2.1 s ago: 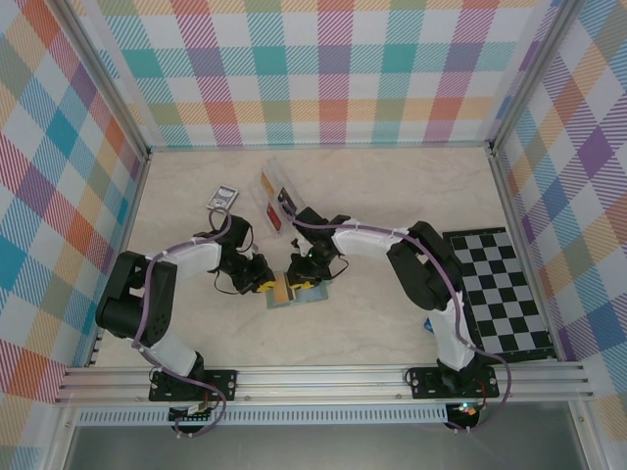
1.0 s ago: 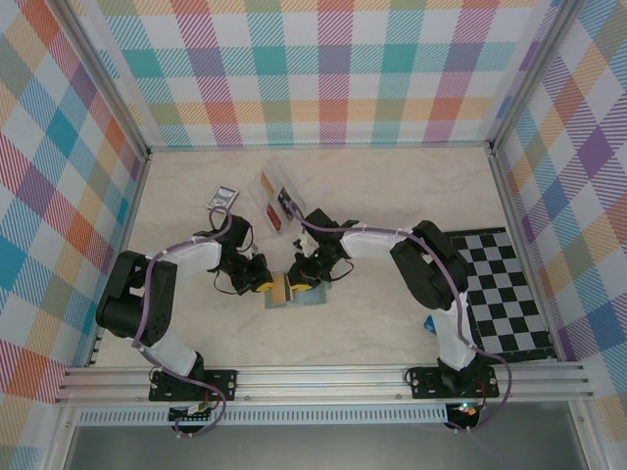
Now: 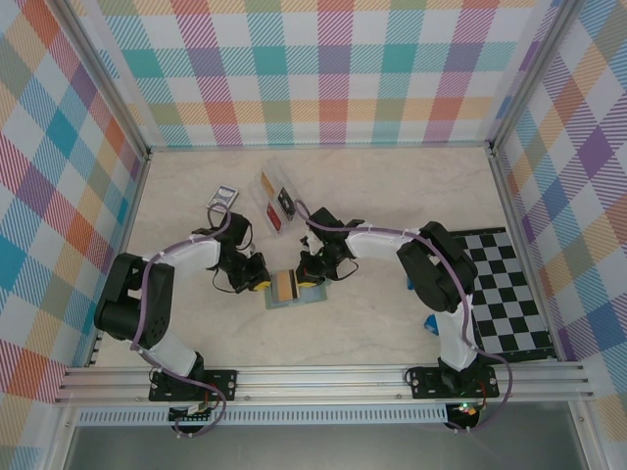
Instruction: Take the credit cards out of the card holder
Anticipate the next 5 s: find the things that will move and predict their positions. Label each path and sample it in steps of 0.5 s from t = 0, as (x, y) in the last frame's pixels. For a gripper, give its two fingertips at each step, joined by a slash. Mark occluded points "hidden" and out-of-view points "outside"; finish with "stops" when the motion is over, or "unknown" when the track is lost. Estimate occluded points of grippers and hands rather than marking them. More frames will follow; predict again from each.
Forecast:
orange credit card: (286, 286) (286, 286) (285, 287) (285, 287) (287, 284) (303, 270) (304, 236) (294, 229) (276, 221) hidden (269, 185)
robot's left gripper: (268, 285)/(268, 285) (279, 279)/(279, 279) (276, 284)/(276, 284) (275, 284)/(275, 284) (272, 285)/(280, 280) (269, 273)/(286, 260) (290, 247)/(299, 232) (298, 233)/(300, 230) (282, 224)/(282, 224) (256, 197)/(256, 197) (261, 178)/(261, 178)
robot's right gripper: (298, 284)/(299, 284) (298, 285)/(301, 285) (292, 285)/(298, 286) (290, 286)/(295, 287) (298, 282)/(298, 282) (309, 269)/(309, 269) (311, 238)/(311, 238) (311, 234)/(311, 234) (318, 230)/(338, 241) (331, 236)/(361, 243) (335, 244)/(365, 251)

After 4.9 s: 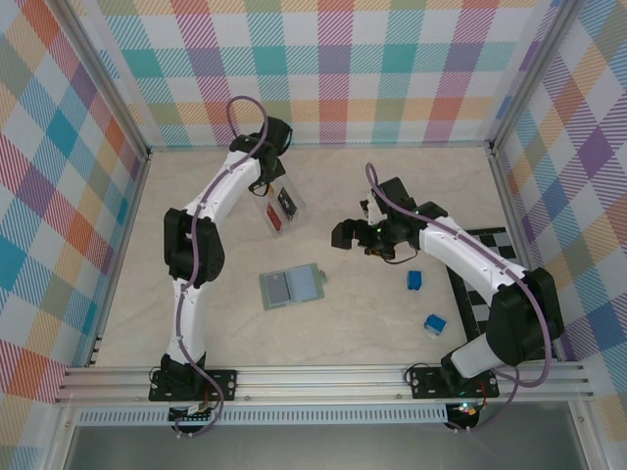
robot's left gripper: (261, 177)/(261, 177) (264, 181)/(264, 181) (265, 181)/(265, 181) (262, 183)/(270, 181) (252, 186)/(272, 178) (202, 237)/(233, 217) (196, 268)/(224, 245) (209, 279)/(234, 255) (237, 283)/(247, 271) (262, 281)/(267, 276) (273, 287)/(280, 280)
robot's right gripper: (335, 244)/(364, 251) (335, 244)/(365, 252) (336, 245)/(365, 253) (336, 246)/(366, 254) (329, 253)/(360, 257) (281, 281)/(309, 273) (275, 292)/(300, 285) (282, 293)/(301, 287) (288, 290)/(303, 287) stops

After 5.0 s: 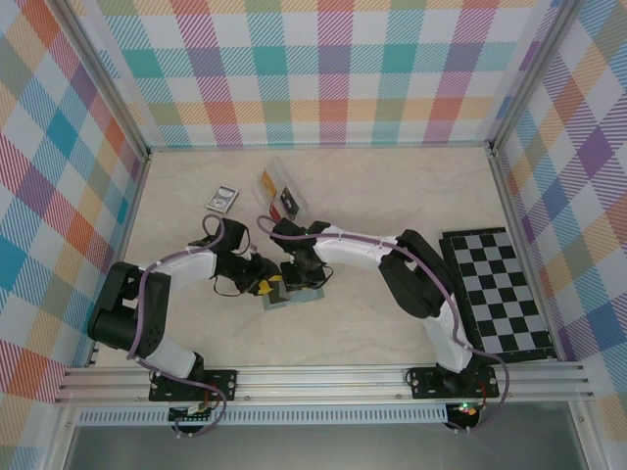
robot's left gripper: (274, 286)/(281, 279) (277, 284)/(282, 279) (279, 283)/(283, 278) (286, 281)/(294, 273) (297, 264)/(305, 254) (276, 263)/(282, 257) (263, 281)/(267, 277) (265, 282)/(268, 278) (266, 286)/(269, 283) stops
robot's right gripper: (292, 289)/(300, 288) (293, 289)/(298, 288) (293, 285)/(300, 285) (295, 269)/(310, 269) (305, 258)/(325, 259) (294, 267)/(307, 267) (285, 280)/(292, 280) stops

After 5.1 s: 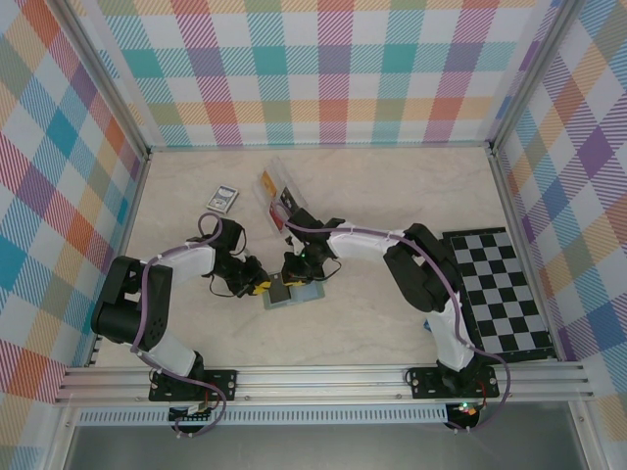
black credit card: (278, 288) (279, 287) (281, 287) (283, 287) (284, 287) (284, 287) (289, 284) (297, 278) (301, 269) (301, 253) (297, 237)
robot's left gripper: (266, 288)/(268, 286) (266, 288)/(268, 286) (266, 288)/(268, 286) (266, 288)/(268, 286) (268, 279)/(272, 275) (271, 286)/(273, 285) (270, 287)/(272, 285) (270, 286)/(275, 282) (270, 274)/(284, 259) (285, 261)/(297, 244) (296, 242)/(299, 236)
robot's right gripper: (286, 283)/(290, 283) (286, 283)/(288, 284) (288, 283)/(289, 283) (294, 282)/(294, 282) (291, 283)/(298, 284) (290, 284)/(296, 285) (291, 284)/(293, 285) (302, 275)/(302, 275) (308, 264)/(309, 264) (310, 242)/(310, 242) (307, 235)/(307, 235)

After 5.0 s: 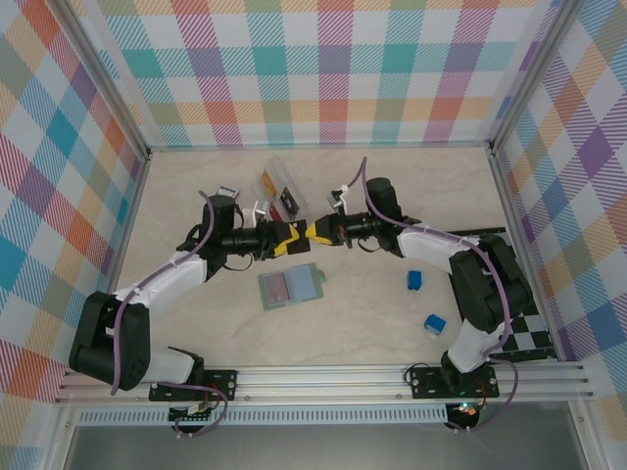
black credit card: (297, 237) (292, 237) (279, 231) (290, 205) (292, 204) stops
robot's left gripper: (296, 242)/(299, 236) (290, 242)/(290, 242) (274, 231)/(274, 231) (283, 197)/(283, 197) (289, 198)/(289, 198) (290, 202)/(290, 202) (290, 206)/(296, 203) (276, 203)/(294, 195) (212, 250)/(241, 228) (198, 274)/(223, 247) (210, 277)/(234, 252)
robot's right gripper: (307, 235)/(307, 235) (310, 234)/(318, 242) (329, 239)/(355, 250) (340, 252)/(367, 260) (341, 254)/(369, 262) (341, 254)/(369, 262) (341, 254)/(369, 262) (341, 258)/(369, 265) (291, 275)/(320, 268) (276, 292)/(302, 282) (285, 292)/(309, 284)

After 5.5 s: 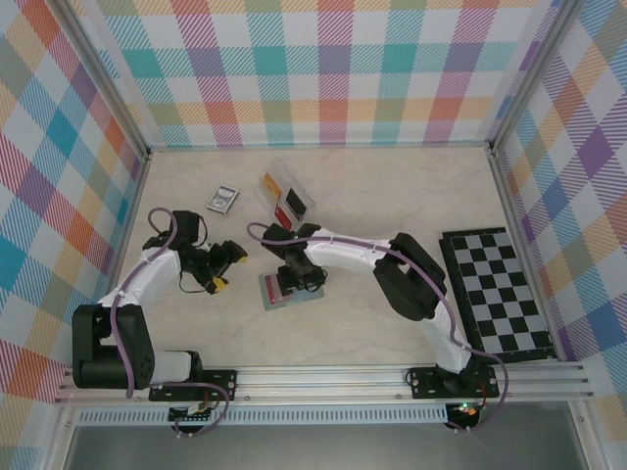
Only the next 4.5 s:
robot's left gripper: (228, 281)/(245, 261) (258, 283)/(268, 272) (271, 289)/(281, 280) (273, 285)/(280, 279) (277, 281)/(283, 275) (296, 266)/(304, 259) (295, 268)/(303, 261) (252, 280)/(260, 273) (256, 284)/(262, 279) (261, 284)/(265, 280)
robot's right gripper: (291, 290)/(310, 284) (295, 289)/(310, 286) (296, 288)/(309, 286) (297, 288)/(309, 286) (295, 285)/(313, 284) (311, 263)/(336, 265) (315, 261)/(339, 262) (281, 270)/(295, 269) (284, 274)/(289, 274) (284, 278)/(288, 278)

